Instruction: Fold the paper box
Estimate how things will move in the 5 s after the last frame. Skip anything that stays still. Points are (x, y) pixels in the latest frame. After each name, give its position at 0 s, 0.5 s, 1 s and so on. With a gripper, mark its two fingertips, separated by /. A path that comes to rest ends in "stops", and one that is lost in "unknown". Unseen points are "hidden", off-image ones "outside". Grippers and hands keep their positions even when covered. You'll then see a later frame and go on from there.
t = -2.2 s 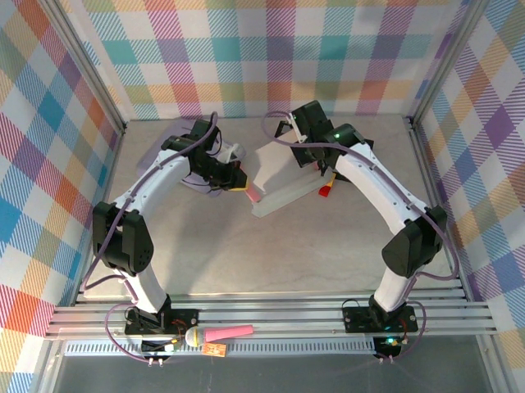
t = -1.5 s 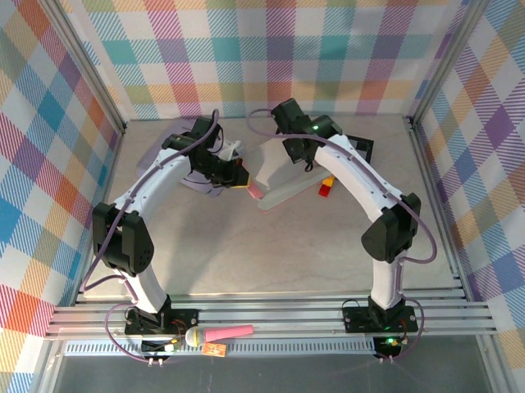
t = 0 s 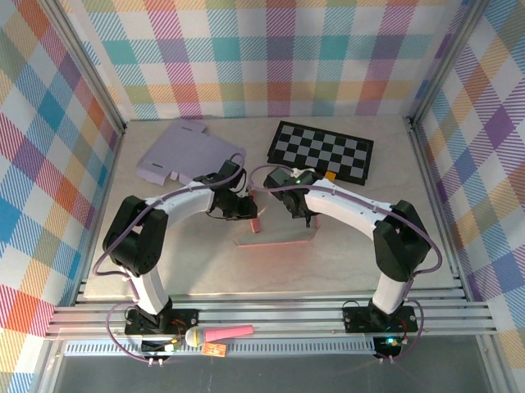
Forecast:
pink paper box: (281, 214) (282, 214) (282, 218) (279, 227) (280, 225) (279, 225) (280, 225) (278, 226) (281, 224) (285, 214) (283, 219)
robot's left gripper: (251, 217)/(255, 216) (255, 212)/(259, 211) (255, 212)/(255, 212) (249, 214)/(249, 214) (247, 211)/(252, 211) (251, 213)/(251, 213) (245, 216)/(252, 217) (248, 220)/(249, 220) (240, 205)/(257, 205) (215, 196)/(228, 192) (219, 237)/(228, 233)
robot's right gripper: (315, 204)/(316, 204) (316, 207)/(316, 207) (316, 210)/(316, 209) (313, 213)/(313, 213) (312, 214)/(313, 214) (312, 214)/(313, 214) (311, 215)/(312, 215) (311, 216)/(312, 216) (313, 220)/(314, 221) (315, 229)/(316, 229) (293, 249)/(293, 249)

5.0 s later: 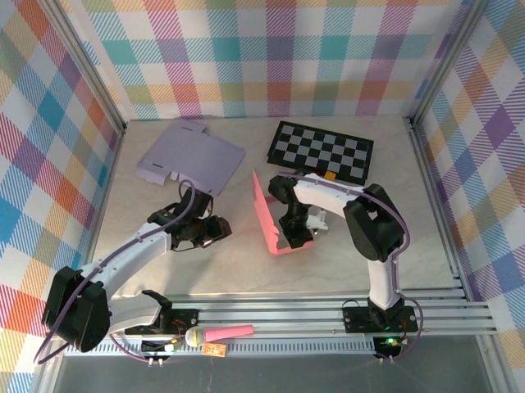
pink paper box: (283, 219) (277, 222) (270, 225) (269, 225) (270, 224) (285, 221) (285, 217) (285, 215) stops
robot's left gripper: (219, 238)/(228, 233) (230, 231)/(239, 226) (233, 219)/(242, 214) (234, 219)/(243, 215) (223, 214)/(234, 209) (215, 221)/(227, 217) (215, 228)/(228, 226) (227, 209)/(241, 209) (236, 199)/(250, 201) (241, 194)/(253, 196) (250, 190)/(254, 190)
robot's right gripper: (294, 248)/(294, 249) (274, 244)/(280, 256) (256, 197)/(272, 205) (242, 205)/(252, 206) (258, 195)/(259, 195) (286, 181)/(286, 181) (289, 173)/(292, 183) (314, 151)/(331, 160) (316, 192)/(332, 188) (312, 186)/(322, 183) (313, 184)/(319, 182)

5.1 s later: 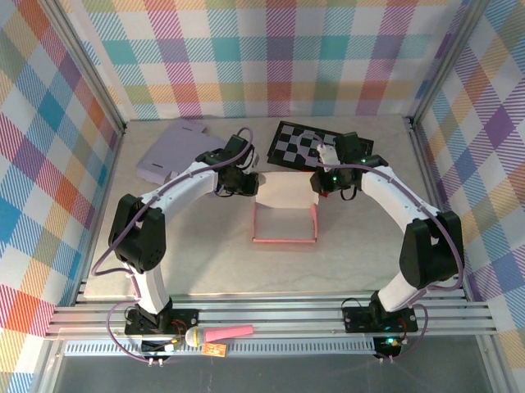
pink paper box: (285, 211) (290, 196) (290, 197) (281, 206) (272, 214) (269, 206) (267, 198) (265, 196) (262, 204) stops
robot's left gripper: (251, 190)/(254, 191) (253, 191)/(255, 191) (248, 193)/(249, 194) (233, 198)/(234, 198) (233, 196)/(234, 196) (232, 196)/(233, 196) (230, 183)/(231, 183) (237, 176)/(237, 176) (237, 185)/(237, 185) (238, 194)/(239, 194) (240, 196)/(240, 196)
robot's right gripper: (313, 185)/(320, 183) (316, 184)/(325, 181) (308, 167)/(321, 163) (299, 171)/(310, 167) (299, 186)/(305, 184) (298, 186)/(300, 185) (294, 175)/(294, 175) (295, 179)/(295, 179) (293, 189)/(294, 189) (290, 200)/(299, 200) (285, 196)/(308, 205)

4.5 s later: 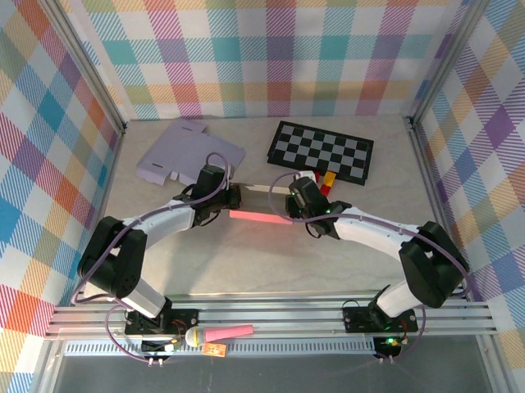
pink paper box: (262, 205) (265, 205) (266, 214) (267, 223) (268, 225) (269, 225) (269, 225) stops
robot's left gripper: (238, 194)/(239, 194) (240, 196)/(240, 196) (241, 198)/(242, 198) (243, 200)/(243, 200) (244, 202)/(244, 202) (244, 202)/(244, 202) (244, 205)/(244, 205) (236, 216)/(245, 216) (231, 227)/(245, 225) (223, 229)/(237, 226) (226, 218)/(242, 213)
robot's right gripper: (290, 200)/(299, 200) (284, 196)/(308, 205) (307, 169)/(319, 187) (294, 187)/(302, 198) (298, 203)/(309, 215) (296, 205)/(305, 216) (292, 209)/(299, 219) (289, 217)/(296, 223) (290, 221)/(297, 226) (291, 223)/(298, 227) (294, 226)/(301, 230)

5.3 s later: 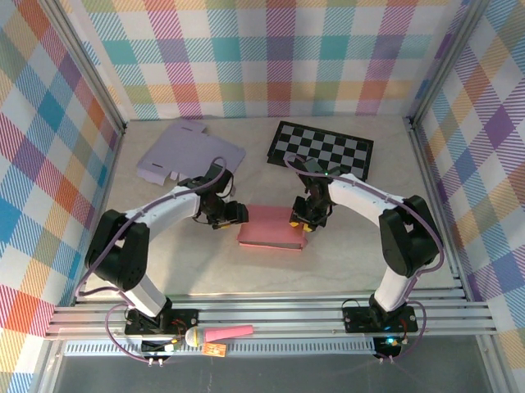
pink paper box: (273, 228) (273, 228) (272, 228) (270, 229) (269, 229) (269, 228) (269, 228) (272, 225) (272, 222) (271, 219) (271, 217)
robot's left gripper: (230, 225)/(245, 222) (236, 224)/(245, 223) (236, 227)/(245, 225) (239, 227)/(245, 226) (240, 227)/(244, 226) (241, 227)/(244, 226) (241, 226)/(243, 226) (243, 226)/(243, 226) (245, 226)/(245, 226) (240, 224)/(240, 224) (240, 223)/(241, 223)
robot's right gripper: (294, 225)/(302, 228) (297, 227)/(310, 231) (298, 230)/(309, 234) (296, 231)/(301, 233) (297, 231)/(300, 232) (297, 232)/(299, 232) (297, 231)/(300, 232) (296, 224)/(308, 229) (291, 220)/(304, 228) (283, 216)/(294, 224) (281, 212)/(288, 219)

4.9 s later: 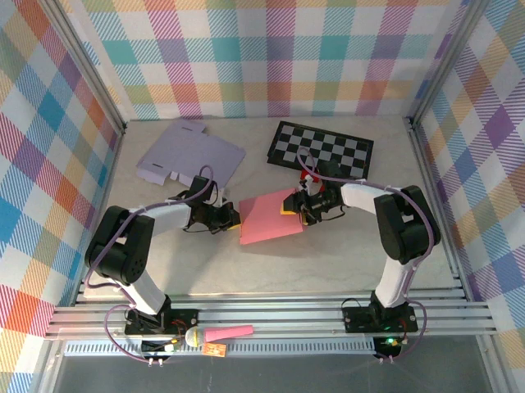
pink paper box: (271, 217) (274, 216) (278, 215) (280, 222) (281, 227) stops
robot's left gripper: (241, 223)/(241, 223) (233, 207)/(239, 205) (257, 215)/(264, 227) (258, 222)/(262, 237) (262, 226)/(265, 242) (266, 225)/(268, 235) stops
robot's right gripper: (281, 213)/(290, 220) (281, 208)/(285, 214) (291, 211)/(293, 218) (292, 218)/(294, 225) (292, 221)/(295, 229) (302, 217)/(311, 239) (325, 204)/(333, 218) (317, 214)/(327, 226) (313, 213)/(323, 224) stops

